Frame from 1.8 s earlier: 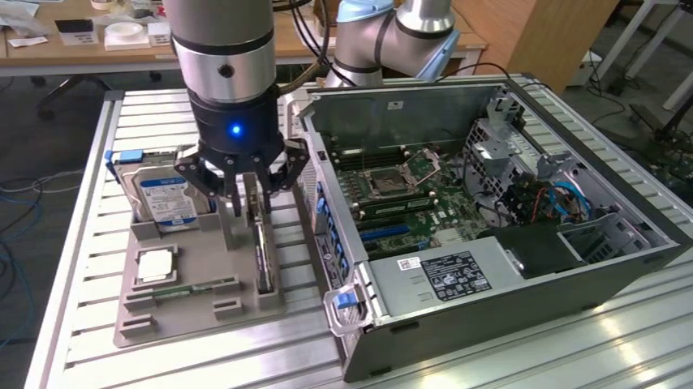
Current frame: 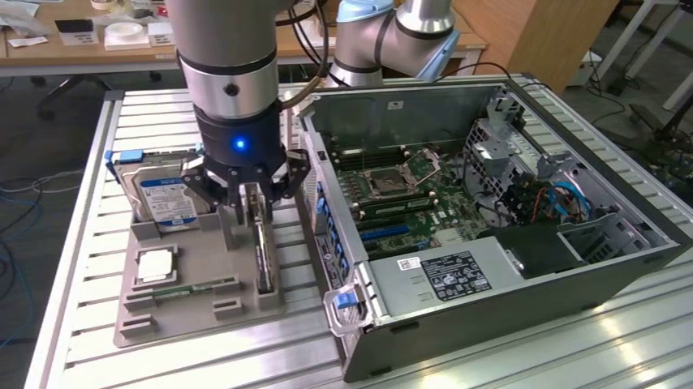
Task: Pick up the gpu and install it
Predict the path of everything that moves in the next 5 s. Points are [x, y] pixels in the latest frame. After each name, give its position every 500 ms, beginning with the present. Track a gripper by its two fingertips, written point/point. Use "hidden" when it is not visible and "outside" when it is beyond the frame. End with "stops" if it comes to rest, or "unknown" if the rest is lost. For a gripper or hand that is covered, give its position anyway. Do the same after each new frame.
gripper: [269, 216]/[243, 219] [270, 217]/[244, 220] [270, 221]/[245, 224] [271, 225]/[246, 228] [271, 229]/[247, 232] [271, 232]/[247, 235] [271, 233]/[247, 236] [272, 234]/[247, 237] [272, 237]/[248, 240] stops

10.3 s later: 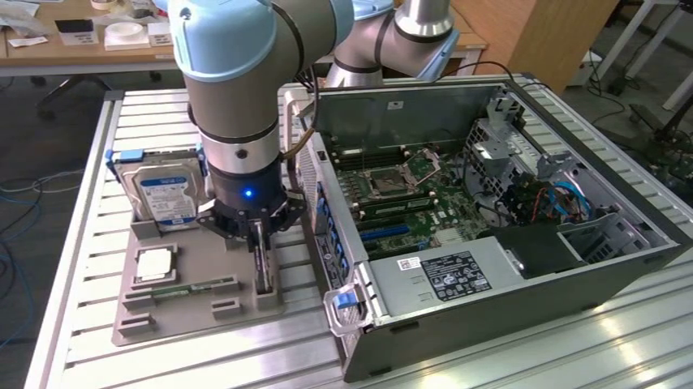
graphics card: [260, 242] [260, 240] [259, 237] [259, 235] [259, 233] [258, 227] [257, 219] [256, 210] [255, 203] [255, 198] [254, 192]
gripper: [266, 245]/[254, 247] [266, 245]/[254, 247] [266, 245]/[254, 247] [266, 242]/[254, 244] [265, 235]/[253, 237] [265, 229]/[252, 231] [264, 221]/[250, 223] [263, 212]/[249, 214] [262, 202]/[248, 204] [261, 194]/[246, 196] [261, 193]/[246, 195]

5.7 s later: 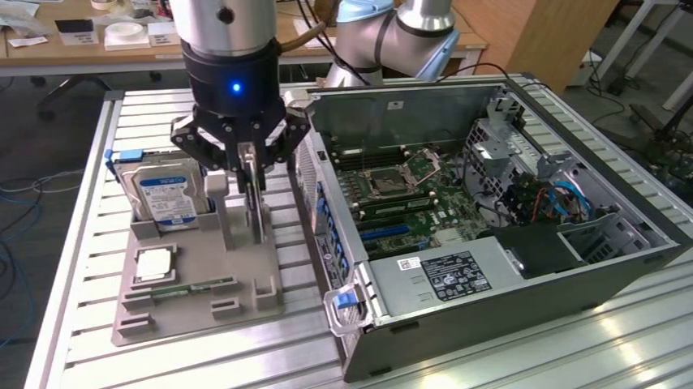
graphics card: [253, 185] [253, 176] [252, 167] [251, 159] [251, 155] [250, 150] [250, 146] [261, 144] [273, 142] [284, 140] [296, 139]
gripper: [260, 187]/[245, 188] [259, 177]/[244, 179] [258, 168]/[243, 169] [257, 159]/[241, 160] [257, 150]/[241, 152] [257, 145]/[240, 147] [257, 145]/[240, 147] [257, 143]/[240, 145] [265, 142]/[248, 144] [279, 140]/[263, 142] [297, 137]/[281, 139]

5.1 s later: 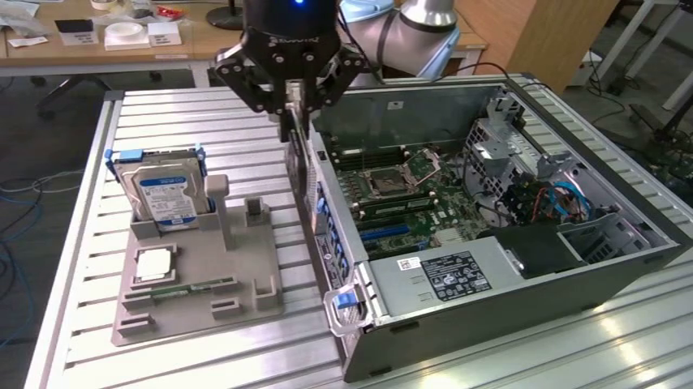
graphics card: [298, 138] [319, 135] [339, 132] [358, 130] [377, 128] [395, 125] [412, 123] [429, 120] [444, 118] [458, 115] [473, 114]
gripper: [300, 136]/[285, 138] [320, 133]/[305, 134] [339, 130]/[325, 131] [358, 127]/[344, 129] [376, 125]/[362, 126] [393, 123]/[380, 124] [410, 121]/[398, 122] [427, 119]/[414, 120] [443, 117]/[431, 118] [458, 115]/[447, 116] [474, 114]/[462, 115]

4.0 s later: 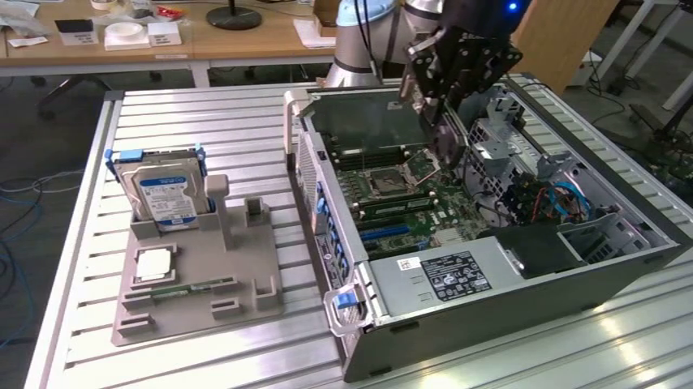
graphics card: [444, 118] [458, 115] [473, 114] [487, 112] [500, 110] [513, 108] [519, 108] [522, 107] stops
gripper: [443, 117]/[431, 118] [458, 115]/[447, 116] [474, 114]/[462, 115] [488, 112]/[477, 113] [502, 111]/[492, 112] [516, 109]/[505, 110] [522, 109]/[511, 110] [523, 109]/[513, 110] [530, 108]/[519, 109] stops

